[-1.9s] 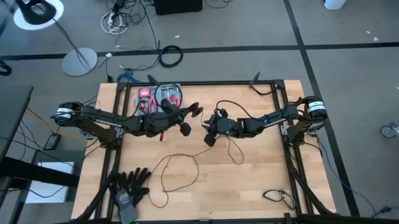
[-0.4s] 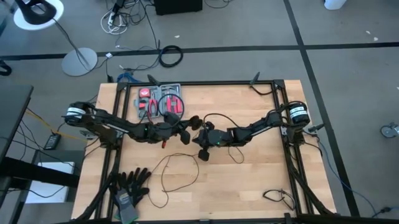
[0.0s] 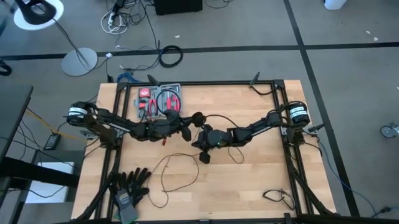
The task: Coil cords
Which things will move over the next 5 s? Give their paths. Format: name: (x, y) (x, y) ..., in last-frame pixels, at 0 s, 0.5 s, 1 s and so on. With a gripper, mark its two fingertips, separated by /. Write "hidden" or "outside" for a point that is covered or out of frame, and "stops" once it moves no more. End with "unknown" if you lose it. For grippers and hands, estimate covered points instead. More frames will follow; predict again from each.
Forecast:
black wire spool: (198, 119) (196, 122) (196, 133) (197, 133) (197, 133) (197, 133) (195, 130) (194, 126) (192, 124) (194, 128) (194, 133)
robot's left gripper: (194, 117)/(194, 117) (192, 120)/(192, 120) (193, 129)/(193, 129) (195, 136)/(195, 136) (194, 136)/(194, 136) (193, 128)/(193, 128) (187, 124)/(187, 124) (189, 123)/(189, 123) (188, 118)/(188, 118) (191, 127)/(191, 127) (191, 130)/(191, 130)
robot's right gripper: (192, 146)/(192, 146) (186, 145)/(186, 145) (192, 142)/(192, 142) (196, 135)/(196, 135) (195, 133)/(195, 133) (209, 134)/(209, 132) (209, 136)/(210, 132) (208, 136)/(208, 136) (187, 143)/(187, 143) (187, 137)/(187, 137) (195, 132)/(195, 132)

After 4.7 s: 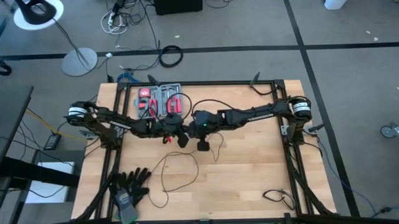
black wire spool: (195, 131) (194, 133) (194, 135) (195, 135) (195, 127) (190, 124) (189, 119) (186, 123) (187, 129) (190, 134) (191, 132)
robot's left gripper: (191, 128)/(191, 128) (191, 132)/(191, 132) (190, 133)/(190, 133) (193, 132)/(193, 132) (191, 123)/(191, 123) (186, 121)/(186, 121) (185, 117)/(185, 117) (183, 120)/(183, 120) (185, 128)/(185, 128) (187, 131)/(187, 131) (188, 128)/(188, 128)
robot's right gripper: (190, 135)/(190, 135) (196, 132)/(196, 132) (191, 129)/(191, 129) (206, 134)/(206, 133) (206, 142)/(207, 139) (201, 137)/(202, 135) (199, 138)/(199, 138) (183, 142)/(183, 142) (184, 144)/(184, 144) (187, 144)/(187, 144) (189, 145)/(189, 145)

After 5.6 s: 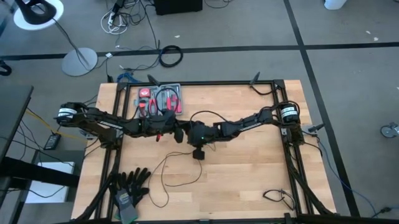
robot's right gripper: (188, 145)/(188, 145) (191, 143)/(191, 143) (195, 146)/(195, 146) (196, 153)/(196, 151) (218, 148)/(219, 144) (226, 127)/(227, 124) (218, 126)/(219, 124) (206, 134)/(207, 130) (204, 132)/(206, 127) (205, 134)/(205, 134) (204, 137)/(205, 135)

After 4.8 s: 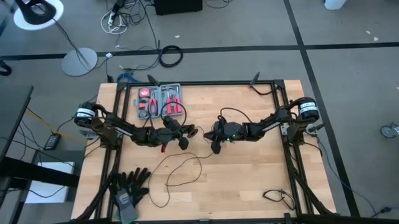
black wire spool: (192, 131) (193, 131) (196, 129) (198, 125) (195, 129) (193, 132) (191, 134) stops
robot's left gripper: (190, 126)/(190, 126) (190, 125)/(190, 125) (194, 125)/(194, 125) (195, 120)/(195, 120) (192, 124)/(192, 124) (191, 129)/(191, 129) stops
robot's right gripper: (204, 136)/(205, 135) (205, 136)/(207, 134) (208, 132)/(208, 132) (196, 138)/(196, 138) (192, 137)/(193, 136) (192, 134)/(192, 133) (195, 134)/(196, 131) (200, 135)/(200, 132) (197, 135)/(198, 131) (197, 136)/(197, 134) (197, 137)/(197, 137)

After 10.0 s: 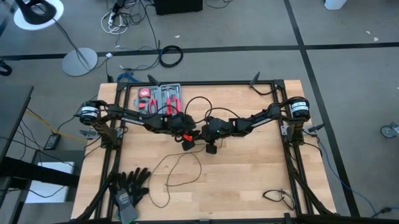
black wire spool: (195, 134) (198, 133) (196, 130) (194, 127) (194, 126) (196, 126) (196, 127) (196, 130) (195, 129) (192, 126) (190, 122)
robot's left gripper: (194, 133)/(194, 133) (194, 130)/(194, 130) (189, 125)/(189, 125) (188, 125)/(188, 125) (189, 125)/(189, 125) (190, 125)/(190, 125) (192, 124)/(192, 124) (191, 129)/(191, 129) (192, 129)/(192, 129) (187, 124)/(187, 124) (185, 120)/(185, 120)
robot's right gripper: (199, 138)/(199, 136) (210, 136)/(211, 132) (200, 140)/(201, 137) (200, 140)/(201, 136) (205, 134)/(206, 131) (209, 133)/(209, 133) (198, 137)/(198, 137) (199, 126)/(199, 126) (206, 133)/(207, 131) stops

